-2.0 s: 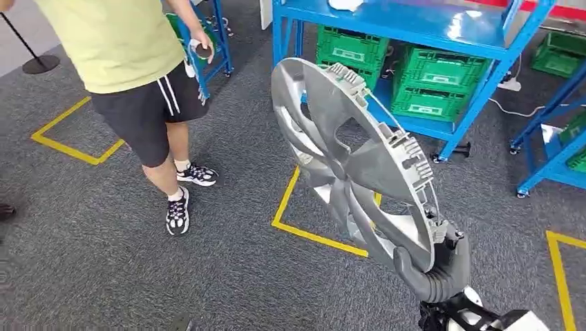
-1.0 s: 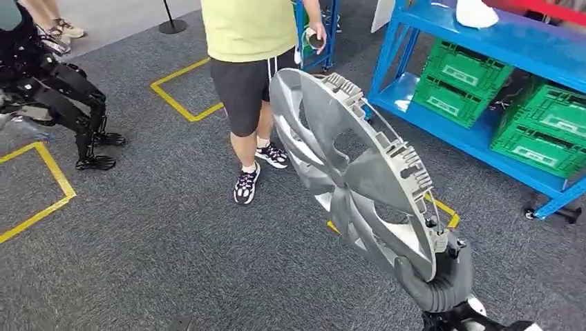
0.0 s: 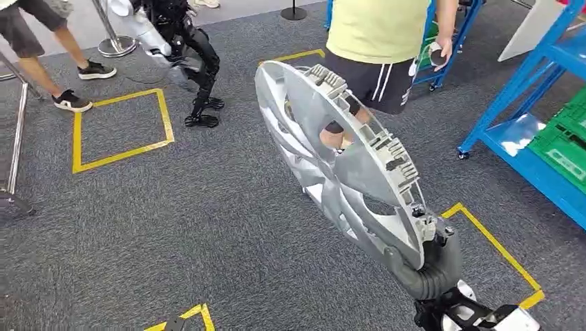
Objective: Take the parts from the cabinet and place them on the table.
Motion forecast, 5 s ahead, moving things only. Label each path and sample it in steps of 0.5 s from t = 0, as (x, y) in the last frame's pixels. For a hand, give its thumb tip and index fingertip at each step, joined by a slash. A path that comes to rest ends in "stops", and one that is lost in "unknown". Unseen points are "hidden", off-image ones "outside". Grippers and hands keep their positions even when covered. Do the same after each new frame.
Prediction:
silver plastic hubcap: (341, 165) (346, 171) (342, 167) (344, 170) (347, 171) (348, 163) (343, 160) (352, 166) (354, 167) (357, 168) (363, 175)
right robot hand: (389, 251)/(418, 214) (394, 257)/(422, 219) (392, 253)/(420, 217) (393, 256)/(421, 219) (396, 256)/(424, 219) (398, 250)/(426, 213) (394, 247)/(422, 209) (401, 254)/(430, 216) (403, 255)/(432, 217) (405, 257)/(434, 218) (400, 248)/(424, 215)

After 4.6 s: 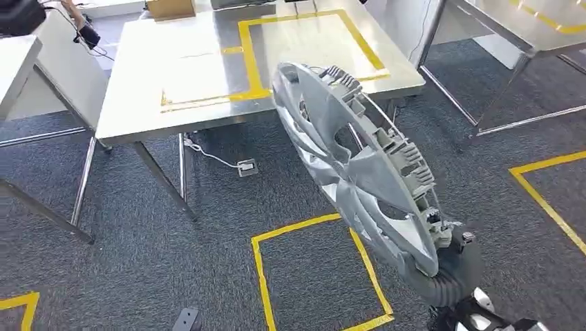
silver plastic hubcap: (357, 168) (365, 177) (373, 185) (401, 178) (460, 147) (519, 116) (516, 123) (522, 115) (525, 74) (517, 42) (520, 56)
right robot hand: (406, 257)/(434, 219) (399, 245)/(421, 214) (392, 234)/(409, 209) (408, 211)/(419, 191) (458, 173)/(465, 152) (507, 134)/(511, 113) (502, 138)/(501, 116) (509, 129)/(508, 107) (515, 101)/(513, 78) (513, 89)/(508, 66) (517, 105)/(511, 83)

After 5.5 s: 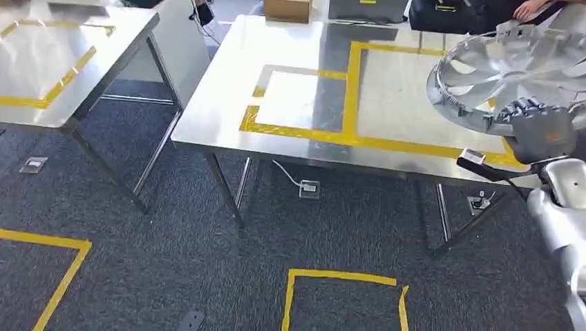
silver plastic hubcap: (516, 80) (498, 94) (483, 116) (484, 128) (507, 161) (523, 184) (519, 192) (514, 194) (509, 192) stops
right robot hand: (510, 128)/(504, 107) (489, 139)/(482, 118) (473, 155)/(467, 134) (472, 165)/(466, 146) (493, 195)/(488, 177) (501, 225)/(496, 207) (498, 228)/(493, 209) (487, 226)/(483, 207) (470, 221)/(476, 194) (452, 213)/(470, 172) (429, 199)/(451, 158)

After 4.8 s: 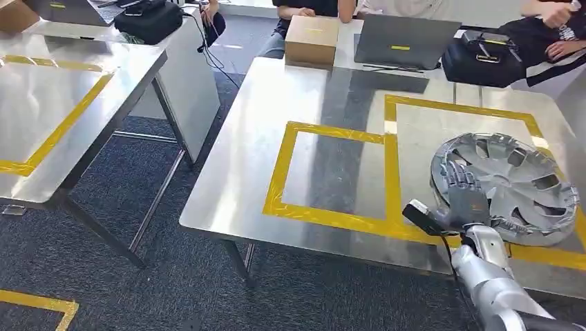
right robot hand: (436, 205)/(447, 164) (417, 187)/(461, 146) (411, 213)/(529, 181) (415, 224)/(546, 185) (420, 234)/(563, 190) (424, 245)/(580, 194) (423, 242)/(580, 191) (422, 240)/(581, 190) (422, 241)/(583, 191) (418, 241)/(577, 187) (424, 241)/(582, 191)

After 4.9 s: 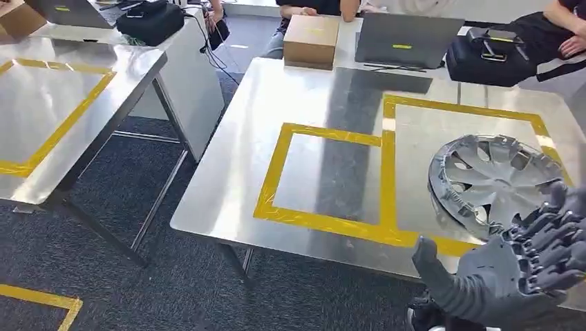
silver plastic hubcap: (504, 191) (488, 186) (475, 189) (462, 192) (456, 192) (453, 191) (453, 191) (444, 183) (431, 165) (423, 145) (409, 122)
right robot hand: (425, 242)/(582, 193) (422, 235)/(580, 183) (420, 230)/(578, 190) (418, 225)/(577, 197) (417, 223)/(577, 200) (417, 223)/(578, 200) (417, 222)/(577, 199) (415, 218)/(572, 194) (413, 215)/(566, 189) stops

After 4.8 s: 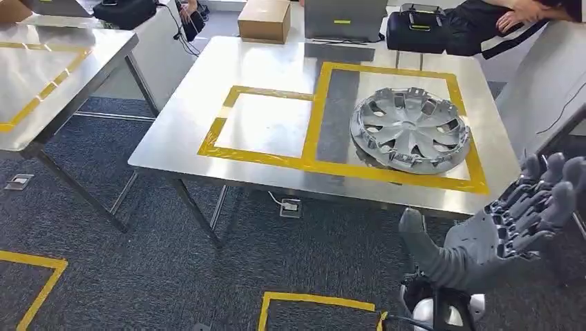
silver plastic hubcap: (410, 130) (407, 111) (404, 92) (410, 80) (402, 71) (400, 68) (416, 70) (460, 82) (517, 100) hidden hidden
right robot hand: (411, 214)/(565, 188) (412, 215)/(565, 189) (412, 216)/(564, 190) (414, 217)/(565, 192) (423, 254)/(566, 193) (459, 295)/(563, 195) (460, 300)/(538, 191) (433, 293)/(491, 224) (406, 293)/(441, 283) outside outside

